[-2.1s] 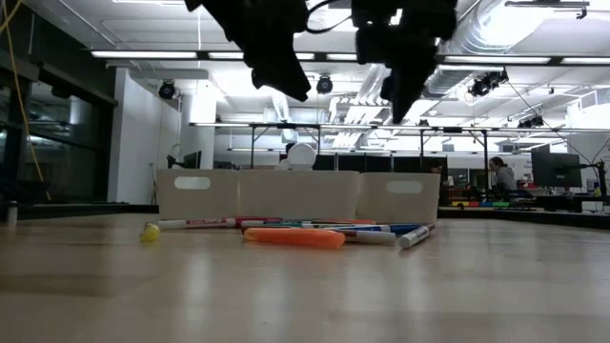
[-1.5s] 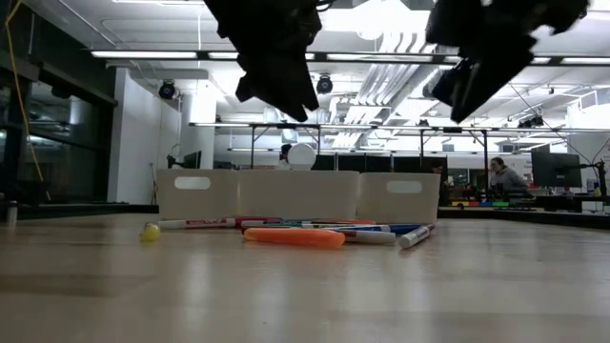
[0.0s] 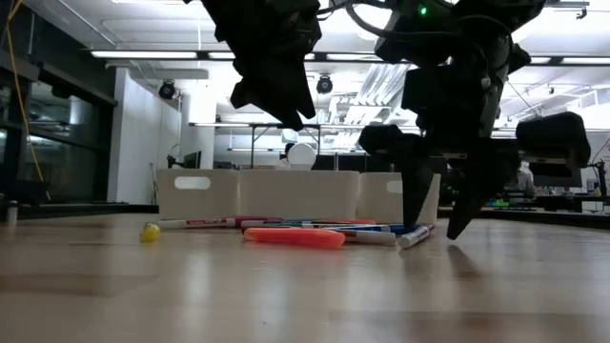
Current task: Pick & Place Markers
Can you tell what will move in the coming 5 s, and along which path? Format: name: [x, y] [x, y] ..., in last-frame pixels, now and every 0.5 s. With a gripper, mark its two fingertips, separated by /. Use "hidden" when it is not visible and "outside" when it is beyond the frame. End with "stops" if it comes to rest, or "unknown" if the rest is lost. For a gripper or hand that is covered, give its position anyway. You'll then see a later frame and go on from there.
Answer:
maroon-capped marker: [417, 235] [422, 236] [429, 236] [445, 213] [425, 170] [377, 122] [329, 74] [267, 89] [195, 144] [124, 200] [119, 223]
brown-capped marker: [322, 234] [322, 234] [318, 234] [307, 234] [302, 233] stops
robot's left gripper: [303, 129]/[314, 117] [303, 128]/[315, 117] [304, 128]/[315, 117] [278, 107]/[287, 99] [261, 86]/[269, 74] [283, 48]/[288, 32] [292, 32]/[295, 15] [296, 40]/[302, 25] [297, 44]/[302, 29] [242, 106]/[251, 95] [173, 155]/[188, 146]
robot's right gripper: [448, 238]/[410, 229] [461, 261]/[430, 256] [457, 263]/[453, 262] [451, 222]/[448, 222] [377, 145]/[376, 146] [313, 61]/[312, 62] [307, 52]/[307, 53] [303, 44]/[303, 45] [304, 46]/[304, 46] [331, 79]/[331, 79] [349, 94]/[349, 94]

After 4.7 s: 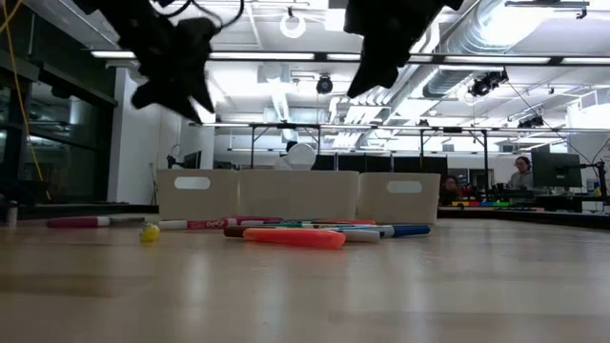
maroon-capped marker: [95, 222] [135, 224] [147, 225] [147, 225] [140, 225] [157, 220] [190, 211] [222, 202] [219, 215] [201, 230] [201, 230]
robot's left gripper: [203, 125]/[214, 115] [166, 180]/[182, 174] [187, 210]/[205, 207] [164, 228]/[181, 231] [151, 242]/[155, 243] [150, 233]/[152, 233] [179, 170]/[181, 170] [224, 127]/[225, 127] [214, 140]/[215, 140] [218, 139]/[218, 139] [217, 132]/[217, 132]
robot's right gripper: [348, 94]/[348, 94] [351, 95]/[351, 95] [360, 100]/[360, 100] [364, 101]/[364, 101] [369, 102]/[369, 102] [375, 105]/[375, 105] stops

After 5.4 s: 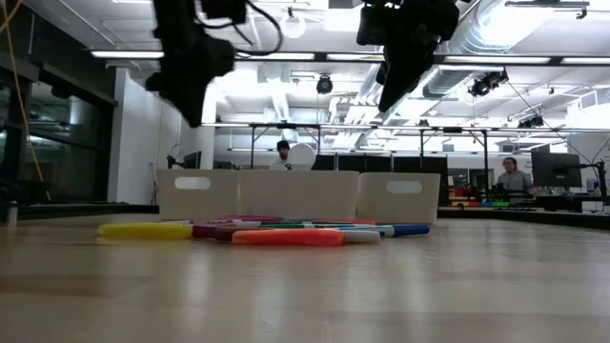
maroon-capped marker: [201, 230] [201, 230] [201, 230] [201, 230] [201, 230] [201, 230] [200, 230] [199, 230] [199, 230] [189, 230] [182, 231]
robot's left gripper: [197, 127]/[201, 126] [189, 142]/[193, 138] [189, 150]/[193, 133] [188, 181]/[163, 176] [175, 208]/[144, 213] [176, 207]/[144, 213] [177, 230]/[143, 238] [172, 240]/[136, 248] [149, 258]/[111, 265] [129, 262]/[115, 263] [134, 253]/[131, 253]
robot's right gripper: [381, 109]/[381, 109] [382, 108]/[382, 108] [390, 109]/[390, 109] [410, 135]/[410, 135] [422, 159]/[422, 159] [442, 180]/[442, 180] [436, 178]/[436, 178] stops

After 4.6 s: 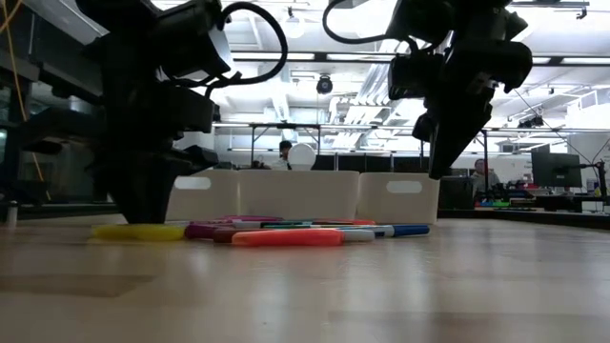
maroon-capped marker: [186, 231] [181, 231] [238, 177] [232, 137] [215, 158] hidden hidden hidden hidden hidden hidden
robot's left gripper: [127, 262]/[117, 263] [148, 241]/[145, 241] [213, 184]/[212, 184] [218, 143]/[219, 143] [207, 156]/[209, 156] [202, 180]/[204, 180] [202, 192]/[204, 192] [201, 189]/[213, 189] [206, 150]/[214, 148] [200, 153]/[205, 149] [189, 192]/[192, 189]
robot's right gripper: [434, 177]/[434, 177] [434, 177]/[434, 177] [433, 177]/[433, 177] [441, 179]/[441, 179] [426, 147]/[426, 147] [422, 136]/[422, 136] [423, 135]/[423, 135] [423, 135]/[423, 135] [434, 139]/[434, 139] [452, 112]/[452, 112] [461, 108]/[461, 108]

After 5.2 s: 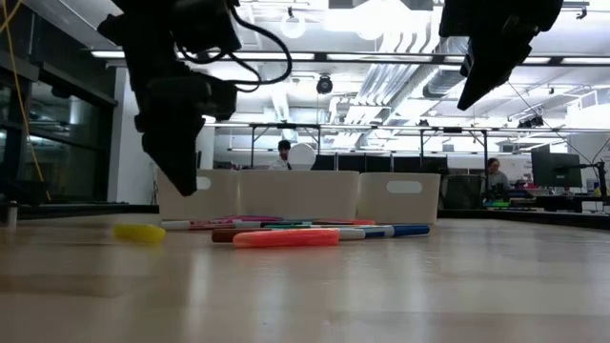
red Expo marker: [218, 225] [218, 225] [218, 225] [218, 225] [218, 225] [218, 225] [218, 225] [220, 213] [224, 184] [228, 130] [221, 136]
robot's left gripper: [189, 197]/[192, 193] [195, 213]/[200, 212] [186, 242]/[191, 245] [181, 243]/[185, 245] [180, 246]/[184, 251] [178, 251]/[179, 255] [178, 254]/[178, 255] [185, 239]/[185, 239] [201, 191]/[202, 191] [213, 130]/[213, 130] [210, 141]/[211, 141]

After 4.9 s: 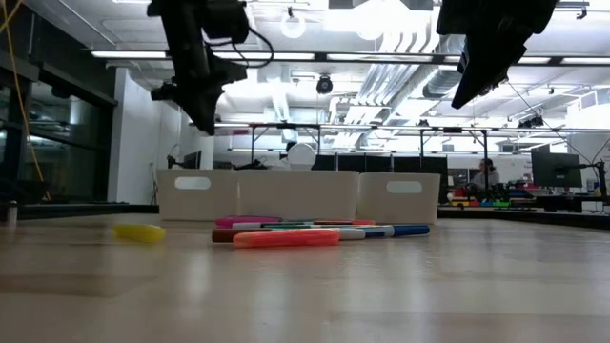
red Expo marker: [222, 131] [218, 155] hidden hidden hidden hidden hidden hidden hidden hidden hidden
robot's left gripper: [210, 137]/[211, 137] [212, 160]/[213, 160] [210, 185]/[212, 185] [207, 193]/[212, 193] [208, 189]/[214, 188] [221, 160]/[225, 159] [250, 142]/[252, 139] [272, 142]/[275, 133] [273, 181]/[273, 178] [274, 210]/[275, 210] [279, 229]/[282, 236]
robot's right gripper: [455, 107]/[455, 107] [454, 107]/[454, 107] [454, 107]/[454, 107] [454, 107]/[454, 107] [454, 107]/[454, 107] [454, 107]/[454, 107] [455, 107]/[455, 107] [463, 112]/[463, 112] [489, 150]/[489, 150] stops

